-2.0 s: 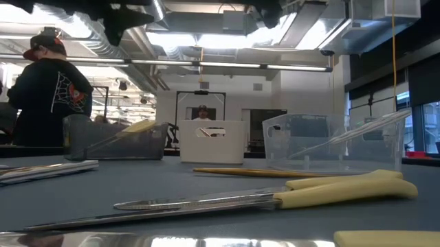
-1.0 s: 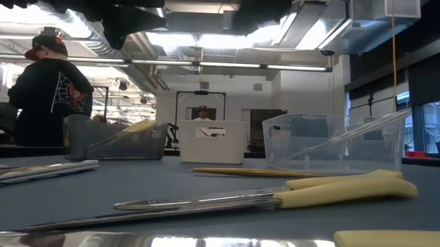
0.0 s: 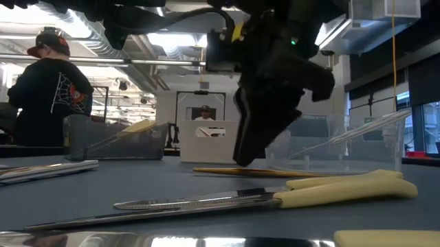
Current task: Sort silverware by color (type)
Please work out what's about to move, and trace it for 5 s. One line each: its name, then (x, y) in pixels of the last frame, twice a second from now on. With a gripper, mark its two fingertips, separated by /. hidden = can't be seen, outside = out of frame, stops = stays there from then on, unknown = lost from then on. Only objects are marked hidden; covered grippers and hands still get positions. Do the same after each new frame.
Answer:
gold knife: (269, 173) (269, 173) (269, 173) (269, 173) (269, 174) (269, 174) (257, 151) (227, 94) (191, 56) (176, 69) (193, 101)
robot's left gripper: (167, 21)/(165, 4) (167, 21)/(165, 4) (167, 21)/(165, 4) (168, 18)/(166, 0) (168, 17)/outside outside outside (142, 5)/outside (122, 29)/(116, 15) (109, 42)/(101, 24) (107, 41)/(99, 23)
robot's right gripper: (243, 165)/(239, 161) (246, 171)/(242, 166) (250, 186)/(246, 181) (250, 188)/(247, 184) (244, 185)/(244, 185) (243, 185)/(243, 185) (232, 164)/(232, 164) (186, 89)/(186, 89) (163, 37)/(163, 37) (170, 60)/(171, 60) (182, 96)/(182, 96)

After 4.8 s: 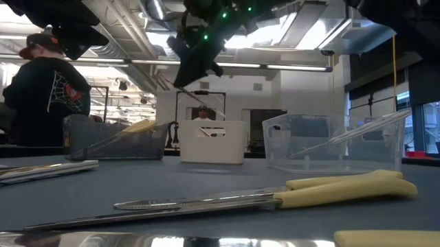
gold knife: (192, 96) (194, 109) (200, 124) (210, 137) (213, 139) stops
robot's left gripper: (107, 41)/(99, 23) (99, 45)/(93, 24) (53, 66)/(54, 42) (25, 85)/(26, 62) outside outside outside outside outside outside outside
robot's right gripper: (178, 87)/(178, 87) (184, 106)/(184, 106) (188, 113)/(188, 113) (191, 128)/(191, 128) (194, 131)/(194, 131) (194, 131)/(194, 131) (190, 131)/(197, 130) (191, 128)/(197, 127) (191, 109)/(197, 109) (179, 84)/(184, 85) (167, 72)/(172, 74)

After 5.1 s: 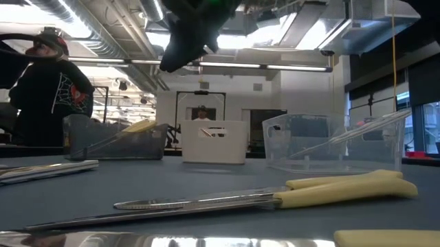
teal-handled knife: hidden hidden (3, 148) (22, 121) (52, 78) (77, 46) (91, 43) (153, 35) (162, 3) stops
robot's left gripper: outside outside outside outside outside (24, 22)/(28, 14) (34, 21)/(38, 13) (149, 43)/(152, 38) (192, 8)/(194, 3) stops
robot's right gripper: (164, 69)/(169, 71) (158, 56)/(162, 59) (173, 66)/(174, 69) (168, 55)/(166, 60) outside outside outside outside outside outside outside

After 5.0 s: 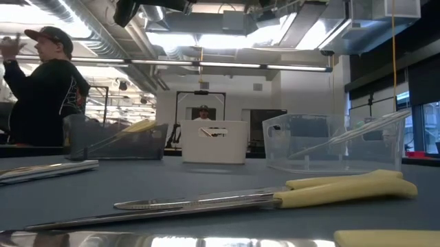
robot's left gripper: (192, 7)/(195, 3) (191, 5)/(193, 0) outside outside outside outside outside outside outside outside outside

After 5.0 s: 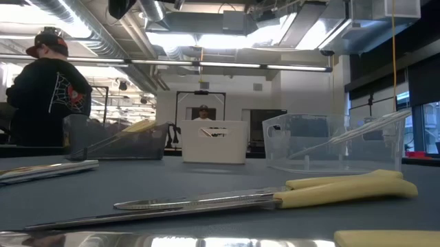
teal-handled knife: hidden (282, 8) (344, 30) (361, 66) (366, 91) (362, 98) (358, 104) (355, 110) (355, 111) (356, 110) (355, 117)
robot's left gripper: outside (184, 6)/outside (182, 9)/outside (182, 11)/outside (182, 11)/outside (182, 11)/outside (182, 11)/outside (179, 15)/outside stops
robot's right gripper: outside outside (339, 40)/(339, 40) (367, 71)/(367, 71) (380, 105)/(380, 105) (368, 107)/(368, 107) (361, 117)/(361, 117) (366, 119)/(365, 119) (371, 118)/(370, 118) stops

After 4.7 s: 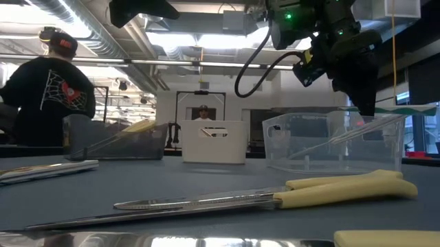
teal-handled knife: (356, 110) (354, 122) (352, 133) stops
silver knife: (34, 174) (34, 174) (34, 174) (34, 174) (34, 174) (34, 174) (34, 174) (34, 174) (36, 173) (57, 169) (79, 166)
robot's left gripper: (179, 16)/outside (179, 16)/outside (179, 16)/outside (178, 15)/outside (175, 15)/outside (98, 62)/(106, 45) (79, 99)/(94, 90) (63, 144)/(82, 140) (62, 169)/(81, 167) (69, 172)/(83, 170) (91, 169)/(98, 168)
robot's right gripper: (370, 118)/(370, 119) (366, 119)/(364, 120) (365, 120)/(363, 121) (364, 103)/(362, 103) (328, 84)/(328, 85) (286, 73)/(287, 76) (256, 42)/(257, 49) (248, 34)/(249, 42) stops

